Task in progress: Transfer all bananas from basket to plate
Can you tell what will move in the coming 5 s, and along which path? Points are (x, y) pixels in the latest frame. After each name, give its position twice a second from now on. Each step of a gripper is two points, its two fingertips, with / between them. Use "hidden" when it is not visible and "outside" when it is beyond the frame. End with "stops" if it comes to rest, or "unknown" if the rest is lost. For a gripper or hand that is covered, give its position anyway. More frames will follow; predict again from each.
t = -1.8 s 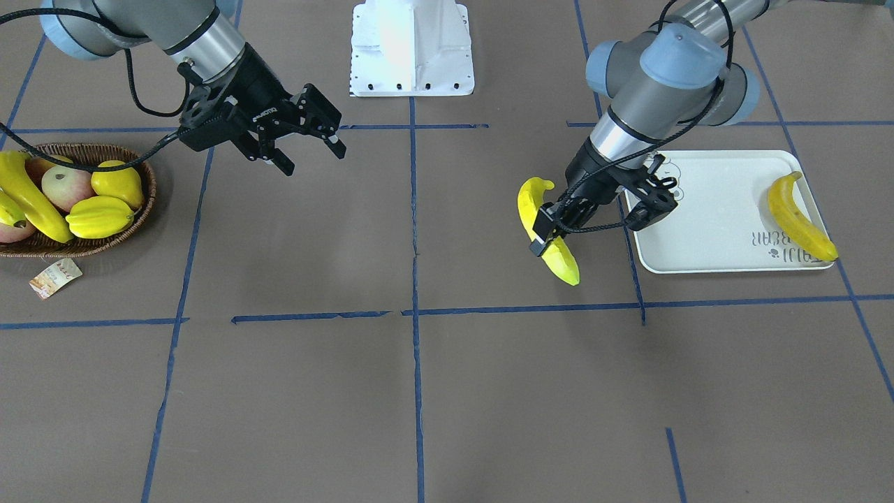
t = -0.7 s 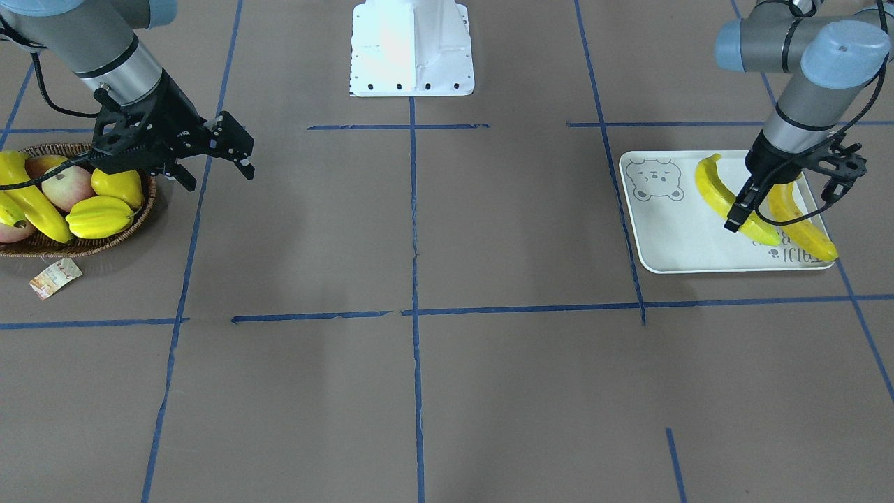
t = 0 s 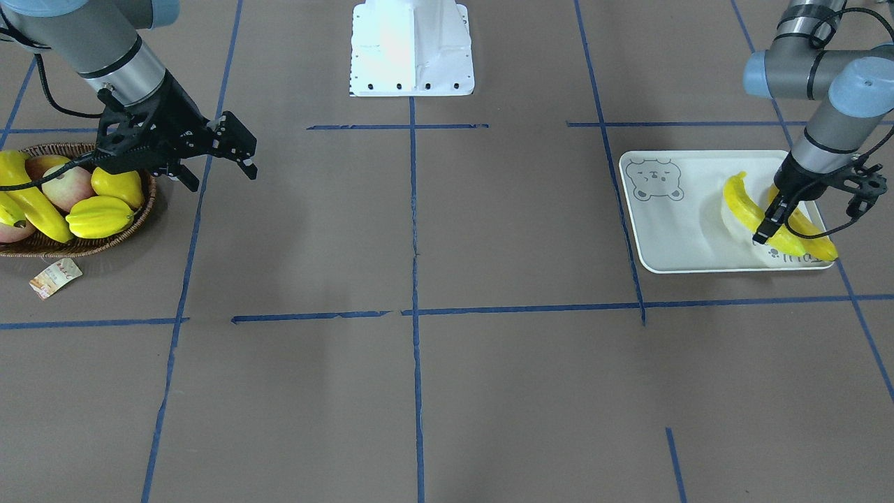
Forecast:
robot's left gripper: (765, 231)/(758, 241) (799, 230)/(787, 243) (815, 214)/(797, 233) (757, 216)/(731, 222) (672, 203)/(639, 199) (649, 201)/(615, 197) (642, 201)/(608, 197) stops
robot's right gripper: (254, 176)/(201, 187) (257, 175)/(204, 187) (253, 176)/(200, 188) (208, 178)/(153, 190) (119, 164)/(60, 180) (48, 147)/outside outside outside outside outside outside

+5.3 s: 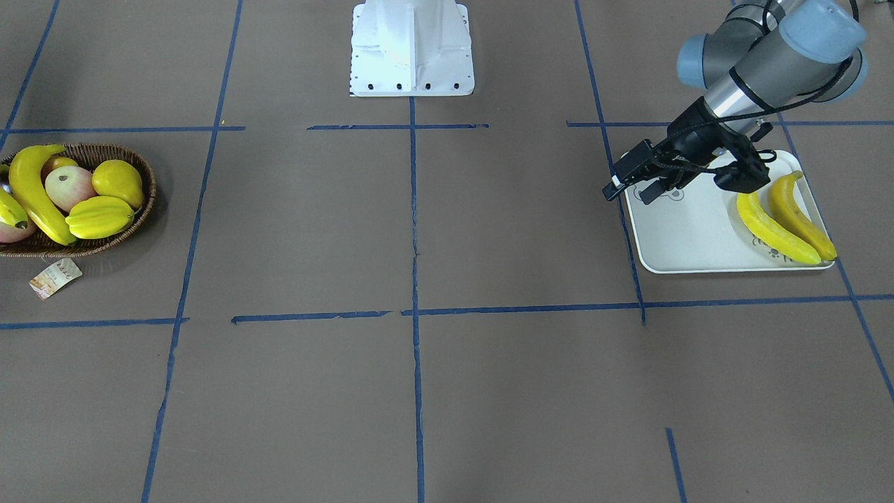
yellow banana: (8, 208) hidden hidden hidden hidden hidden (304, 186) (354, 178) (386, 172) (396, 168) (407, 164)
robot's left gripper: (641, 201)/(606, 197) (641, 201)/(606, 197) (638, 200)/(604, 196) (629, 198)/(595, 195) (613, 198)/(578, 193) (566, 197)/(529, 189) (505, 202)/(467, 195) (468, 205)/(434, 199) (450, 204)/(417, 199) (439, 200)/(407, 195) (428, 195)/(400, 190)
robot's right gripper: outside outside outside outside (88, 164)/(64, 173) (214, 155)/(192, 164) (315, 153)/(294, 162) (375, 145)/(355, 156) (403, 139)/(383, 150) (416, 133)/(395, 144) (418, 132)/(398, 143)

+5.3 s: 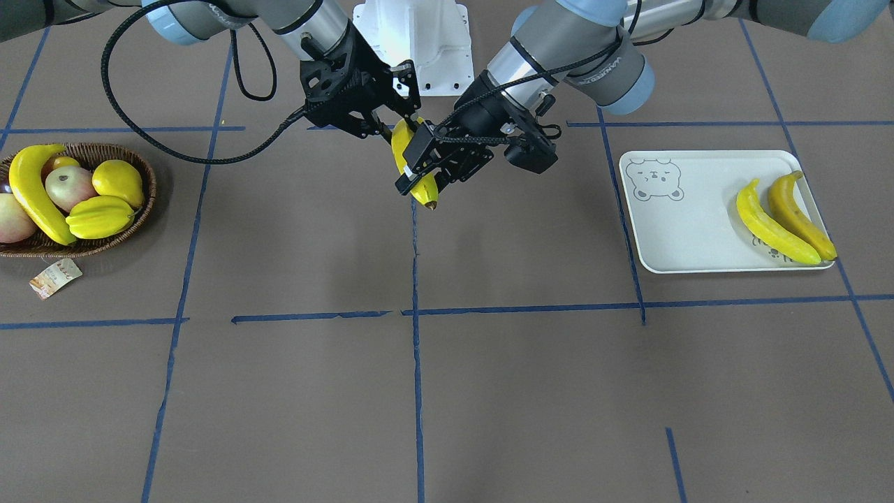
yellow banana: (413, 162) (417, 164) (420, 166) (423, 168) (479, 171) (540, 174) (594, 181) (645, 191) (697, 201) (719, 217) (734, 229)
robot's left gripper: (426, 195)/(400, 190) (419, 195)/(405, 193) (421, 196)/(407, 194) (429, 202)/(415, 200) (472, 223)/(457, 226) (555, 211)/(540, 219) (641, 211)/(629, 222) (698, 215)/(691, 227) (724, 225)/(718, 237) (760, 242)/(753, 253) (774, 245)/(762, 261)
robot's right gripper: (418, 131)/(398, 142) (418, 133)/(398, 143) (424, 129)/(388, 147) (427, 121)/(377, 147) (402, 124)/(352, 147) (353, 144)/(300, 158) (300, 162)/(243, 172) (247, 170)/(187, 180) (237, 171)/(177, 181) stops

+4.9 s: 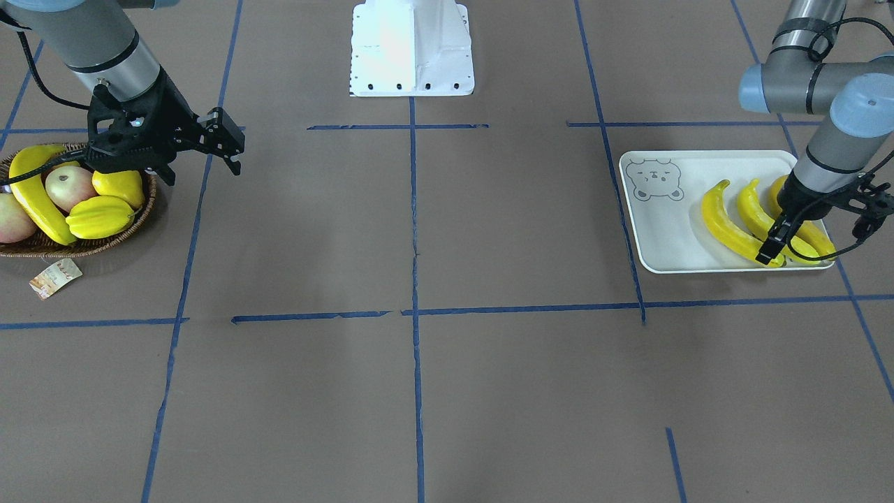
robot's left gripper: (772, 245)/(762, 260) (786, 228)/(765, 253) (746, 213)/(720, 228) (693, 203)/(661, 211) (677, 199)/(645, 204) (674, 196)/(641, 201) (673, 196)/(639, 201) (670, 196)/(637, 201) (667, 195)/(633, 200) (661, 195)/(627, 200) (656, 195)/(622, 200)
robot's right gripper: (237, 171)/(178, 181) (232, 170)/(173, 181) (175, 161)/(114, 174) (88, 140)/(24, 155) (57, 127)/outside (40, 141)/outside (39, 154)/outside (57, 162)/(16, 175) (56, 167)/(30, 175) (53, 167)/(31, 175) (24, 163)/(2, 170)

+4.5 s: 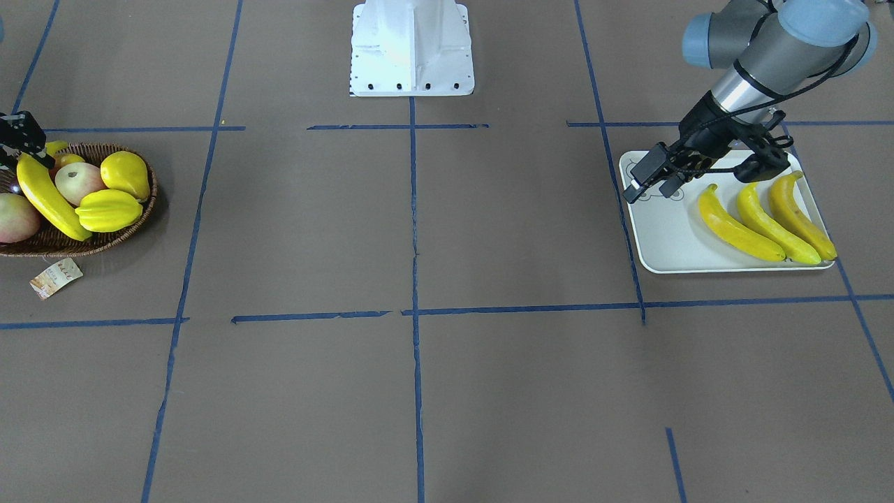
yellow banana: (47, 194) (46, 199) (44, 203) (69, 210) (195, 225) (271, 217) (334, 205) (382, 195) (387, 191) stops
robot's left gripper: (661, 195)/(628, 200) (656, 195)/(622, 200) (642, 194)/(607, 198) (597, 197)/(558, 194) (545, 186)/(509, 186) (488, 187)/(456, 201) (448, 195)/(415, 217) (424, 205)/(390, 231) (418, 202)/(383, 226) (412, 208)/(385, 227) (409, 209)/(387, 224)
robot's right gripper: (54, 167)/(32, 175) (25, 163)/(4, 171) (18, 159)/outside (61, 179)/(38, 190) (192, 190)/(171, 200) (306, 180)/(285, 189) (361, 165)/(340, 177) (382, 159)/(361, 171) (387, 158)/(366, 170) stops

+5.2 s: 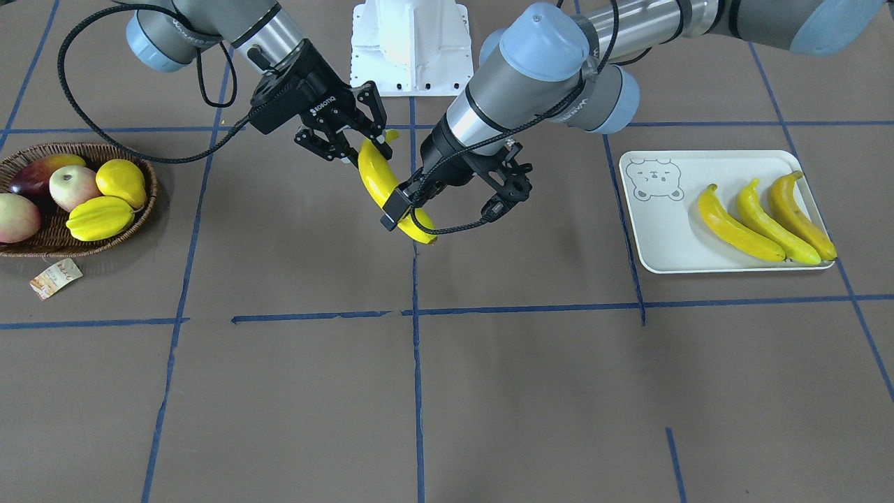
yellow banana: (390, 190) (391, 190) (398, 191) (406, 193) (477, 189) (554, 184) (631, 180) (665, 196) (691, 217) (707, 236) (717, 255)
robot's left gripper: (409, 209)/(387, 224) (406, 211)/(390, 223) (408, 212)/(395, 222) (418, 217)/(405, 227) (486, 244)/(474, 255) (560, 232)/(546, 243) (643, 206)/(627, 216) (699, 204)/(684, 214) (708, 234)/(699, 246) (736, 248)/(730, 262) (750, 239)/(735, 265)
robot's right gripper: (391, 156)/(370, 169) (392, 155)/(372, 167) (398, 151)/(364, 170) (396, 145)/(348, 171) (357, 142)/(306, 163) (300, 161)/(245, 174) (226, 158)/(162, 170) (165, 158)/(98, 172) stops

